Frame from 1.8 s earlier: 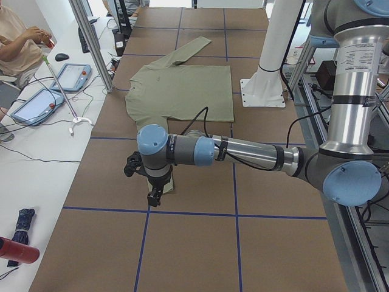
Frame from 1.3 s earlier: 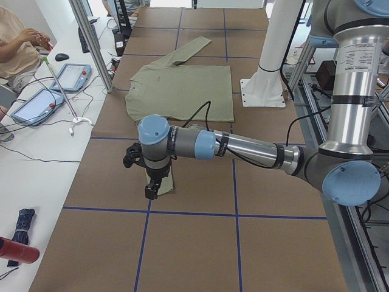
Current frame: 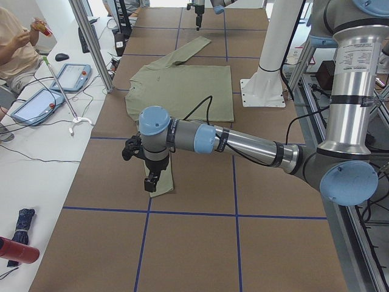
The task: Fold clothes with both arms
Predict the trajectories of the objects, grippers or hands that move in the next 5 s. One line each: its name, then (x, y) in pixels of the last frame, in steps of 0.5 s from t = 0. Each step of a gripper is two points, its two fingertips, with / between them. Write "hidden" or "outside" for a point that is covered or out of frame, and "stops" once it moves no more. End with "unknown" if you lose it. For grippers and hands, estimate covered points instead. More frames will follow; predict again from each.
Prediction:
robot's left gripper: (153, 190)/(163, 170) (155, 182)/(164, 162) (155, 179)/(164, 160) stops
robot's right gripper: (198, 31)/(200, 29) (200, 36)/(202, 33) (198, 38)/(200, 35) stops

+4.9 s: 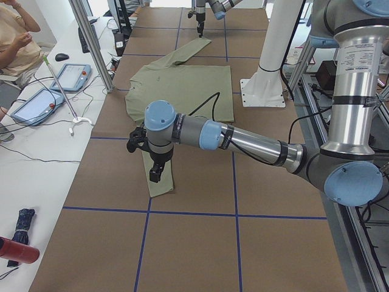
robot's left gripper: (157, 179)/(166, 159) (157, 178)/(166, 158) (162, 174)/(171, 154) (160, 167)/(170, 148) (156, 163)/(165, 144) (153, 163)/(163, 144) (150, 165)/(160, 146) (147, 168)/(157, 149) (147, 167)/(157, 148) (146, 171)/(155, 152) (149, 174)/(156, 157)
robot's right gripper: (201, 39)/(202, 37) (201, 38)/(201, 38) (200, 36)/(200, 36) (193, 38)/(193, 38) (181, 49)/(181, 49) (175, 60)/(175, 60) (175, 76)/(175, 76) (176, 89)/(176, 89) (175, 93)/(176, 93) (171, 93)/(175, 89) (163, 68)/(169, 66)

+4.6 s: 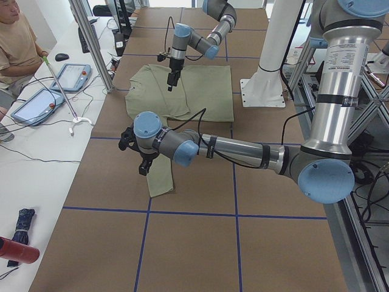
robot's left gripper: (147, 171)/(155, 153) (149, 175)/(156, 158) (151, 181)/(156, 164) (149, 188)/(154, 173) (151, 195)/(155, 182) (152, 197)/(155, 185) (150, 199)/(154, 188) (151, 199)/(154, 189) (152, 197)/(154, 190) (152, 183)/(153, 182) (151, 141)/(151, 141)
robot's right gripper: (170, 91)/(174, 87) (163, 63)/(169, 61) (165, 43)/(171, 42) (168, 37)/(174, 35) (169, 37)/(174, 35) (169, 37)/(174, 35) (168, 37)/(174, 35) (168, 37)/(173, 35) (168, 37)/(174, 34) (169, 37)/(174, 34) (171, 34)/(175, 31)

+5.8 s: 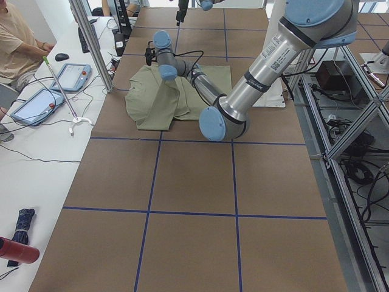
robot's left gripper: (169, 70)/(169, 70) (176, 54)/(176, 54) (182, 53)/(182, 53) (185, 56)/(185, 49) (181, 71)/(181, 58) (173, 87)/(176, 74) (173, 94)/(176, 82) stops
robot's right gripper: (178, 27)/(182, 24) (180, 25)/(184, 22) (180, 25)/(184, 22) (180, 24)/(184, 21) (185, 36)/(189, 33) (200, 54)/(206, 51) (216, 63)/(222, 60) (220, 67)/(227, 64) (224, 69)/(230, 66) (226, 70)/(230, 67) (227, 70)/(230, 68)

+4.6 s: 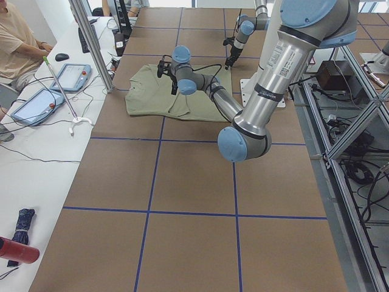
robot's left gripper: (174, 93)/(176, 80) (174, 94)/(176, 80) (178, 96)/(179, 83) (209, 107)/(206, 95) (227, 118)/(222, 108) (231, 121)/(227, 111) (231, 121)/(227, 113) (232, 122)/(228, 115) (230, 119)/(230, 119) (232, 117)/(232, 117) (236, 111)/(236, 111)
robot's right gripper: (226, 70)/(231, 67) (227, 69)/(229, 68) (228, 67)/(229, 67) (229, 66)/(229, 66) (229, 66)/(229, 66) (229, 66)/(229, 66) (228, 66)/(229, 66) (228, 66)/(229, 66) (228, 66)/(229, 65) (228, 65)/(228, 65) (230, 61)/(230, 61)

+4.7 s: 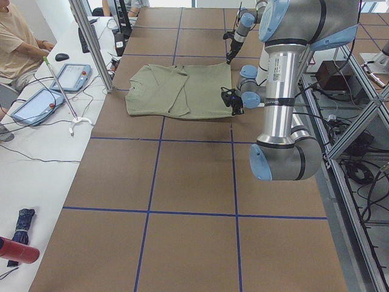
olive green long-sleeve shirt: (180, 91) (179, 91) (178, 90) (178, 89) (172, 89) (166, 89) stops
robot's left gripper: (233, 115)/(233, 115) (240, 107)/(240, 107) (241, 95)/(241, 95) (219, 87)/(219, 87) (187, 90)/(187, 90) (160, 97)/(160, 97) (146, 107)/(146, 107) (143, 111)/(143, 111) (141, 112)/(141, 112) (140, 112)/(140, 112) (140, 115)/(140, 109)
robot's right gripper: (228, 64)/(228, 64) (233, 60)/(233, 60) (231, 54)/(231, 54) (213, 48)/(213, 48) (184, 49)/(185, 48) (163, 53)/(163, 53) (154, 59)/(155, 59) (154, 61)/(154, 60) stops

